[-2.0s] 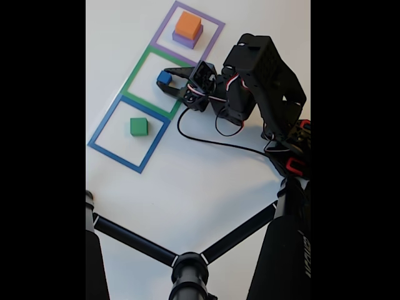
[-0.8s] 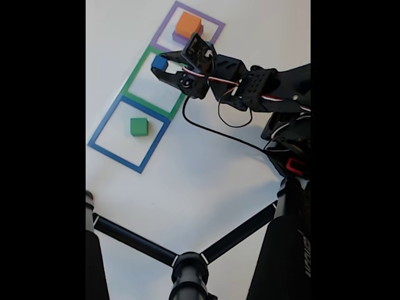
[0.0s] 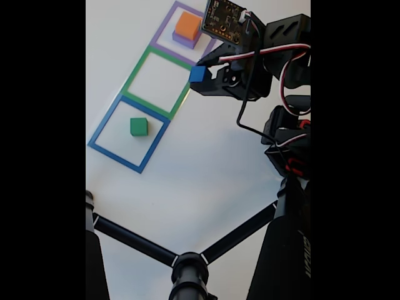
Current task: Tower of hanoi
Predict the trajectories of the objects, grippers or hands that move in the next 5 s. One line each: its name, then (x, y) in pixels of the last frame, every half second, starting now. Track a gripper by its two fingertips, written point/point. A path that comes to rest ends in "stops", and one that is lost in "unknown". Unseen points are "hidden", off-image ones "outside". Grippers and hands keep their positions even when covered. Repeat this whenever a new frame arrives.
small blue cube: (199, 74) (186, 93) (154, 111) (136, 115) (137, 119) (139, 122) stops
black robot gripper: (198, 64)/(191, 85) (182, 83)/(178, 104) (151, 102)/(148, 120) (133, 105)/(130, 124) (134, 110)/(131, 127) (134, 114)/(132, 129) (134, 113)/(131, 131) (134, 112)/(130, 137) (133, 112)/(129, 143) (153, 83)/(150, 101) (186, 53)/(182, 62)

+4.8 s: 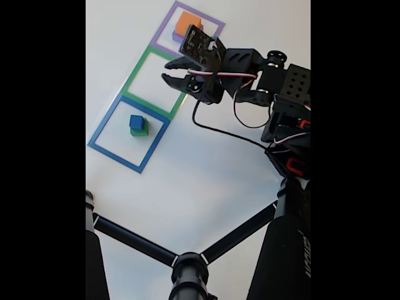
black robot gripper: (165, 66)/(162, 76) (217, 34)/(212, 41) (246, 13)/(239, 20) (241, 3)/(218, 19) (228, 1)/(192, 28) (220, 0)/(182, 32) (212, 2)/(175, 35) (205, 7)/(170, 40) (200, 13)/(167, 45) (198, 16)/(170, 41) (198, 17)/(173, 37)

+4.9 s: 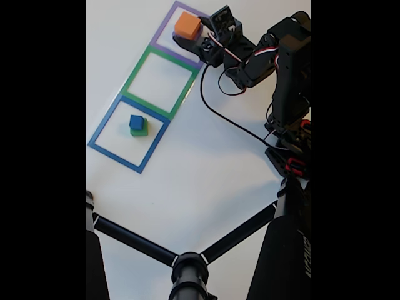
orange cube: (188, 26) (185, 26) (182, 26) (173, 24) (178, 28) (199, 43) (189, 57) (164, 68) (163, 69) (165, 73) (168, 77)
black robot gripper: (198, 17)/(173, 37) (195, 17)/(173, 35) (193, 17)/(173, 34) (184, 12)/(164, 33) (190, 13)/(169, 40) (209, 24)/(190, 59) (198, 38)/(181, 71) (172, 53)/(157, 79) (174, 58)/(157, 82) (174, 61)/(160, 84) (174, 66)/(161, 87)

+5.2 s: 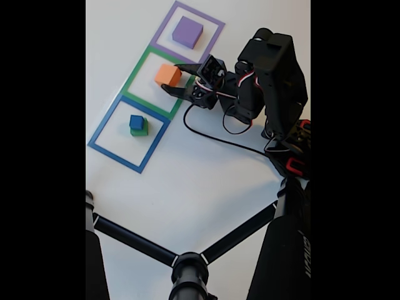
black robot gripper: (174, 65)/(161, 86) (174, 67)/(159, 94) (168, 54)/(154, 77) (171, 59)/(166, 68) (191, 68)/(189, 77) (203, 76)/(201, 90) (174, 83)/(170, 116) (151, 85)/(145, 132) (142, 85)/(136, 134) (140, 94)/(135, 139) (137, 104)/(134, 144)

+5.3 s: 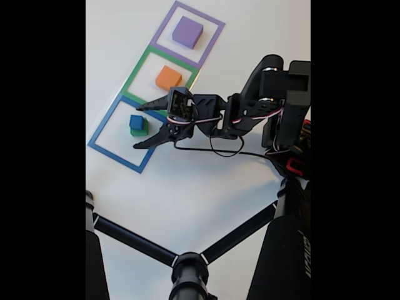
small blue cube: (137, 122) (137, 122) (137, 122) (137, 121) (134, 117) (140, 93) (170, 43) (203, 7) (200, 9) (191, 15) (186, 19)
black robot gripper: (136, 109)/(133, 147) (135, 110)/(131, 140) (134, 112)/(130, 133) (134, 113)/(131, 129) (131, 109)/(128, 125) (138, 84)/(134, 101) (171, 34)/(162, 52) (205, 2)/(193, 15) (204, 5)/(191, 16) (195, 8)/(182, 20) (190, 12)/(177, 22)

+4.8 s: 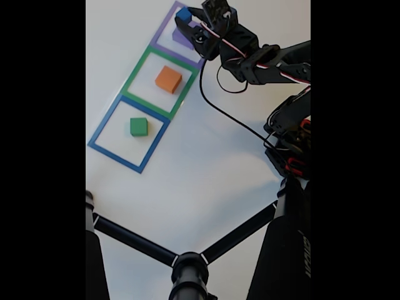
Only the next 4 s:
small blue cube: (184, 16) (189, 24) (190, 27) stops
black robot gripper: (188, 9)/(175, 19) (192, 17)/(181, 27) (193, 20)/(180, 30) (193, 18)/(173, 34) (191, 3)/(169, 16) (195, 17)/(185, 26) (197, 40)/(193, 48) (195, 60)/(193, 69) (171, 76)/(165, 106)

